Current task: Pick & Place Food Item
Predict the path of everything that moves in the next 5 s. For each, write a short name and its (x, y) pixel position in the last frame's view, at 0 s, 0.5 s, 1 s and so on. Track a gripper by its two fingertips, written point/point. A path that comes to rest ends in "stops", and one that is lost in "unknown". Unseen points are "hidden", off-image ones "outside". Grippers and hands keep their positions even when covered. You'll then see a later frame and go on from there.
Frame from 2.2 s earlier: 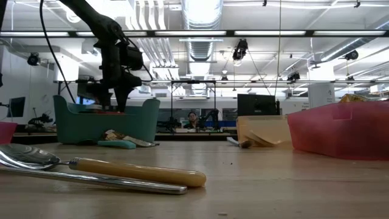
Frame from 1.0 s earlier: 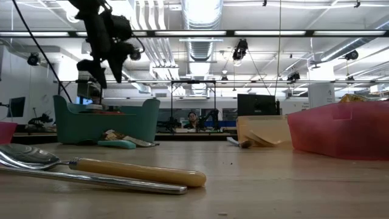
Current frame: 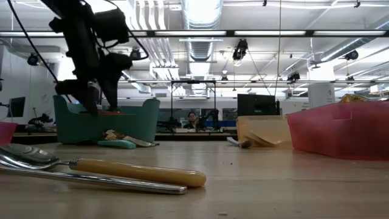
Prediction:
wooden-handled spoon: (102, 167) (102, 167) (102, 167) (102, 167) (102, 167) (102, 167) (102, 167) (102, 167) (103, 167) (110, 165) (117, 147)
robot's left gripper: (97, 116)/(115, 108) (103, 128)/(116, 123) (104, 129)/(114, 125) (112, 101)/(110, 94) (89, 62)/(69, 48) (91, 84)/(43, 53) (117, 98)/(57, 67) (113, 132)/(38, 120) (87, 162)/(39, 164) (92, 168)/(73, 171) (87, 162)/(87, 162)

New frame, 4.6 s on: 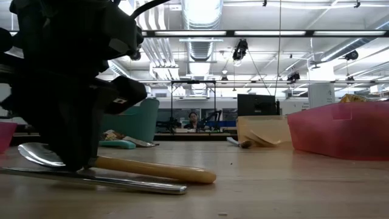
wooden-handled spoon: (116, 165) (117, 143) hidden hidden hidden hidden hidden hidden hidden hidden hidden
robot's left gripper: (90, 168)/(80, 170) (87, 148)/(87, 148) (108, 41)/(108, 40) (141, 10)/(141, 10) outside outside outside outside outside outside outside

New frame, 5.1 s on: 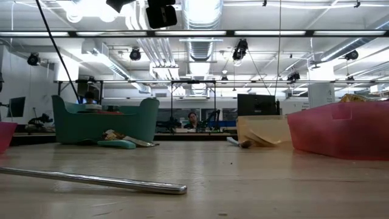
wooden-handled spoon: hidden hidden (253, 33) (277, 77) (287, 96) (286, 119) (284, 130) (283, 136) (281, 138) stops
robot's left gripper: outside outside outside outside outside outside outside outside outside outside (131, 1)/outside
robot's right gripper: outside outside (265, 38)/(266, 39) (290, 84)/(290, 85) (301, 99)/(301, 99) (297, 123)/(297, 123) (297, 130)/(297, 131) (302, 139)/(302, 140) (305, 138)/(305, 140) (305, 137)/(306, 139) (298, 122)/(299, 124)

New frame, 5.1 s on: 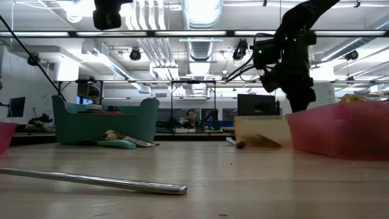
robot's left gripper: (130, 2)/outside (124, 4)/outside (124, 6)/outside (120, 3)/outside (112, 6)/outside (100, 33)/(84, 5) (84, 61)/(50, 43) (48, 106)/outside (10, 130)/outside (41, 153)/outside (25, 186)/outside
robot's right gripper: (296, 118)/(298, 120) (282, 96)/(284, 99) (257, 53)/(259, 59) (252, 51)/(255, 60) (248, 40)/(254, 72) (237, 11)/(240, 54) (235, 20)/(239, 60) outside/(243, 29) outside/(256, 27) outside/(256, 25) outside/(256, 21)

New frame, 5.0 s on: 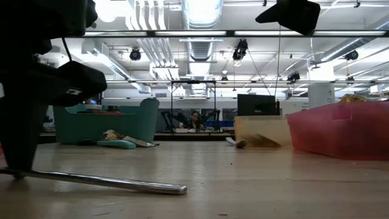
all-metal spoon: (68, 177) (82, 120) (181, 20) hidden hidden hidden hidden hidden hidden hidden hidden
robot's left gripper: (25, 186)/outside (42, 127)/(41, 127) (176, 18)/(176, 18) outside outside outside outside outside outside outside outside
robot's right gripper: outside/(256, 21) outside/(268, 13) outside outside outside outside outside outside outside outside outside

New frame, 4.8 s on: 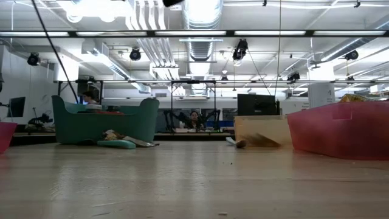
all-metal spoon: hidden hidden (277, 68) (286, 109) (285, 135) (283, 138) stops
robot's right gripper: outside (268, 22)/(268, 22) (286, 76)/(286, 76) (301, 112)/(301, 112) (300, 138)/(300, 138) (299, 139)/(299, 139) (301, 138)/(300, 139) (303, 134)/(303, 135) (268, 95)/(270, 99) (229, 102)/(229, 102) (241, 125)/(241, 125)

